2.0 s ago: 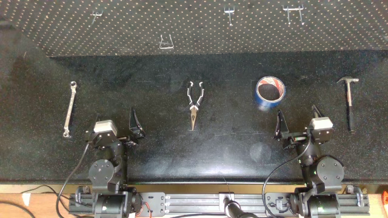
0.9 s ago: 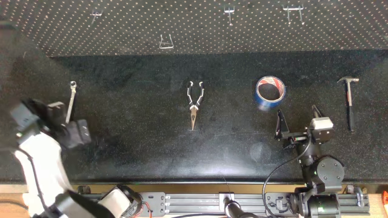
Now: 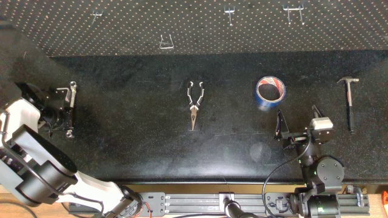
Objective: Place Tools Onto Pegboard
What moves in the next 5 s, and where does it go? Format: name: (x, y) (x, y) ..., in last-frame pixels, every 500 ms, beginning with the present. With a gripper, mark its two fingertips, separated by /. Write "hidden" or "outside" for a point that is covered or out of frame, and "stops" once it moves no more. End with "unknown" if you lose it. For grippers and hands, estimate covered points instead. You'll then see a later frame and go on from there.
silver ring wrench: (72, 110) (59, 71) (97, 61) (90, 55) (96, 53) (98, 48) (108, 32) stops
left gripper: (69, 116)/(74, 116) (58, 82)/(64, 81) (96, 78)/(101, 77) (92, 71)/(96, 70) (97, 67)/(102, 66) (99, 62)/(104, 61) (89, 64)/(118, 63) (136, 77)/(162, 76) (183, 90)/(207, 90) stops

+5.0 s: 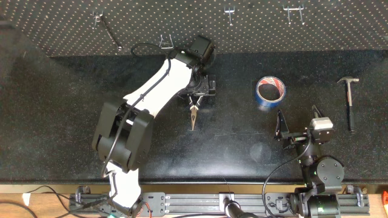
black and white pliers: (195, 104) (195, 104) (195, 104) (191, 98) (174, 65) (158, 33) (162, 39) (164, 42) stops
left gripper: (185, 92)/(207, 91) (186, 92)/(206, 91) (187, 92)/(204, 91) (184, 85)/(200, 85) (166, 52)/(182, 50) (148, 19)/(164, 16) (138, 28)/(167, 26) (123, 62)/(157, 59) (103, 114)/(137, 108) (107, 112)/(141, 110) (107, 112)/(141, 110)
right gripper: (279, 109)/(313, 105) (279, 109)/(313, 105) (279, 109)/(313, 105) (279, 109)/(313, 105) (279, 109)/(313, 105) (279, 109)/(313, 105) (279, 109)/(313, 105) (279, 109)/(313, 105) (279, 109)/(313, 105) (279, 109)/(313, 105) (250, 74)/(283, 72)

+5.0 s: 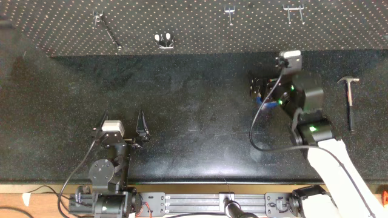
blue tape roll: (270, 91) (270, 91) (238, 53) (238, 24) (230, 22) stops
black-handled claw hammer: (350, 102) (350, 102) (350, 102) (350, 102) (350, 102) (350, 102) (350, 103) (350, 103) (346, 91) (330, 46) (298, 29)
right gripper: (250, 74)/(283, 72) (244, 91)/(270, 90) (223, 57)/(229, 56) (220, 33)/(226, 31) (229, 41)/(239, 39) (312, 96)/(338, 96) (342, 113)/(361, 113) (347, 113)/(355, 112) (345, 100)/(350, 99) (326, 60)/(332, 59) (294, 44)/(301, 43)

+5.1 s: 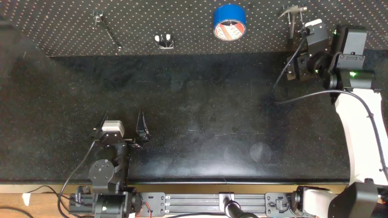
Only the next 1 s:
right gripper: (288, 41)/(295, 40) (278, 81)/(300, 76) (270, 113)/(304, 104)

